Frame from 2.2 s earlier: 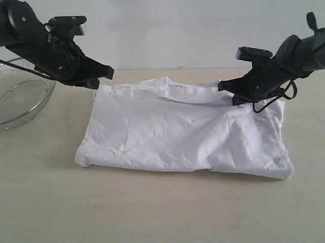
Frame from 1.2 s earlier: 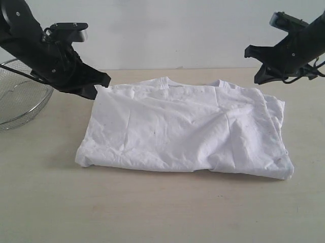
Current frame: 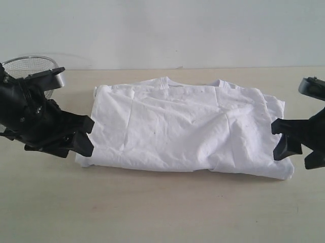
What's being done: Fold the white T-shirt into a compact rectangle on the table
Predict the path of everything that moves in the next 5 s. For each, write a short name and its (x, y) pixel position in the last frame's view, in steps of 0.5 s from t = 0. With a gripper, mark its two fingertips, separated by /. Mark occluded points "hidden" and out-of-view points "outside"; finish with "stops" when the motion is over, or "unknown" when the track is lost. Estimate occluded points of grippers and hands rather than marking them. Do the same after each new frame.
white T-shirt: (186, 129) (186, 129) (186, 129) (186, 129) (186, 129) (186, 129) (186, 129) (185, 131) (183, 133) stops
robot's left gripper: (69, 154)/(92, 153) (73, 162)/(96, 161) (76, 169)/(95, 168) (78, 166)/(94, 165) (70, 157)/(95, 155) (72, 164)/(97, 161) (89, 158)/(91, 158) (81, 164)/(83, 164) (73, 177)/(87, 176) (65, 179)/(89, 179) (62, 149)/(87, 147)
robot's right gripper: (273, 156)/(301, 164) (268, 162)/(295, 169) (280, 167)/(281, 168) (283, 166)/(284, 166) (283, 166)/(284, 166) (283, 165)/(283, 165) (283, 165)/(283, 165) (289, 166)/(289, 166) (291, 166)/(291, 167) (283, 164)/(299, 167) (278, 156)/(305, 164)

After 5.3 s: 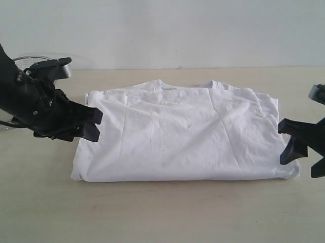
white T-shirt: (182, 135) (182, 135) (182, 135) (182, 135) (181, 135) (181, 135) (180, 134) (175, 132) (161, 131) (147, 131) (136, 134)
robot's left gripper: (73, 139)/(98, 139) (83, 144)/(106, 145) (83, 142)/(107, 142) (84, 142)/(107, 142) (85, 141)/(108, 141) (85, 141)/(108, 141) (85, 141)/(108, 141) (85, 142)/(108, 142) (83, 140)/(105, 141) (54, 116)/(79, 118) (26, 110)/(54, 114)
robot's right gripper: (279, 161)/(307, 173) (275, 165)/(297, 183) (271, 165)/(292, 184) (276, 155)/(296, 173) (265, 156)/(283, 173) (267, 166)/(268, 166) (271, 157)/(271, 158) (262, 140)/(263, 141) (210, 118)/(211, 118) (155, 112)/(156, 112) (123, 119)/(124, 119)

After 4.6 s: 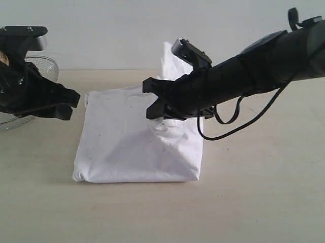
white T-shirt: (144, 131) (134, 135) (123, 142) (119, 144) (115, 144) (113, 143) (115, 140) stops
robot's left gripper: (43, 114)/(69, 117) (25, 111)/(53, 115) (23, 114)/(52, 118) (23, 115)/(51, 119) (4, 101)/(35, 105) outside/(16, 96) outside/(15, 97) outside/(13, 102) outside/(20, 103) (8, 100)/(39, 102) (13, 101)/(43, 102)
robot's right gripper: (146, 114)/(147, 115) (118, 119)/(119, 119) (87, 122)/(88, 122) (75, 121)/(76, 121) (62, 142)/(63, 142) (56, 149)/(58, 149) (45, 151)/(74, 155) (63, 126)/(94, 127) (142, 105)/(168, 112) (151, 119)/(169, 131) (149, 127)/(167, 140)

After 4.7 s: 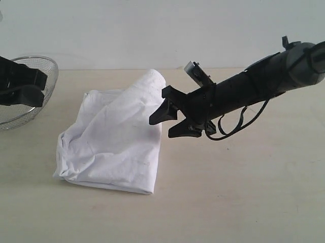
white T-shirt: (115, 140) (115, 140) (114, 140) (113, 140) (130, 143) (160, 153) (173, 161) (174, 159) (173, 162) stops
robot's left gripper: (11, 101)/(41, 102) (13, 101)/(43, 102) (13, 101)/(43, 103) (13, 101)/(43, 103) (13, 104)/(43, 105) (54, 105)/(77, 101) (127, 183)/(138, 185) (123, 200)/(133, 202) (86, 215)/(96, 219) (97, 175)/(108, 177) (118, 178)/(128, 180)
robot's right gripper: (149, 121)/(167, 133) (149, 128)/(165, 141) (142, 130)/(159, 143) (137, 135)/(152, 144) (152, 145)/(153, 146) (198, 139)/(199, 140) (200, 162)/(213, 167) (201, 155)/(211, 159) (198, 156)/(217, 162) (195, 155)/(221, 164) (196, 133)/(223, 141)

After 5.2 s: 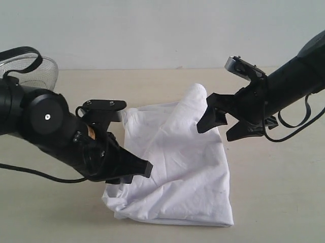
white T-shirt: (173, 163) (173, 163) (173, 163) (173, 163) (172, 163) (168, 164) (161, 165) stops
robot's left gripper: (124, 178)/(133, 180) (112, 177)/(131, 182) (113, 180)/(137, 184) (124, 179)/(126, 180) (122, 176)/(125, 177) (103, 161)/(105, 161) (82, 165)/(110, 174) (104, 110)/(106, 111) (128, 110)/(130, 110) (128, 121)/(130, 121) (125, 126)/(127, 127)
robot's right gripper: (197, 130)/(223, 137) (198, 131)/(225, 138) (198, 131)/(225, 138) (198, 131)/(225, 138) (198, 131)/(225, 138) (198, 132)/(225, 139) (207, 135)/(215, 137) (176, 145)/(176, 145) (187, 160)/(187, 160) (192, 171)/(192, 171) (192, 172)/(192, 172)

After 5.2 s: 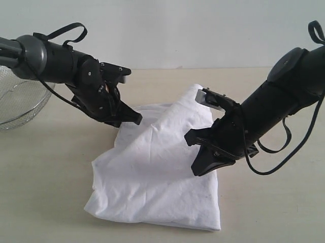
robot's left gripper: (118, 125)/(119, 125) (115, 116)/(116, 116) (120, 116)/(136, 116) (123, 127)/(136, 128) (120, 126)/(140, 128) (128, 127)/(130, 127) (123, 117)/(124, 117) (115, 115)/(117, 115) (114, 112)/(117, 112) (110, 120)/(131, 121) (119, 116)/(139, 115)

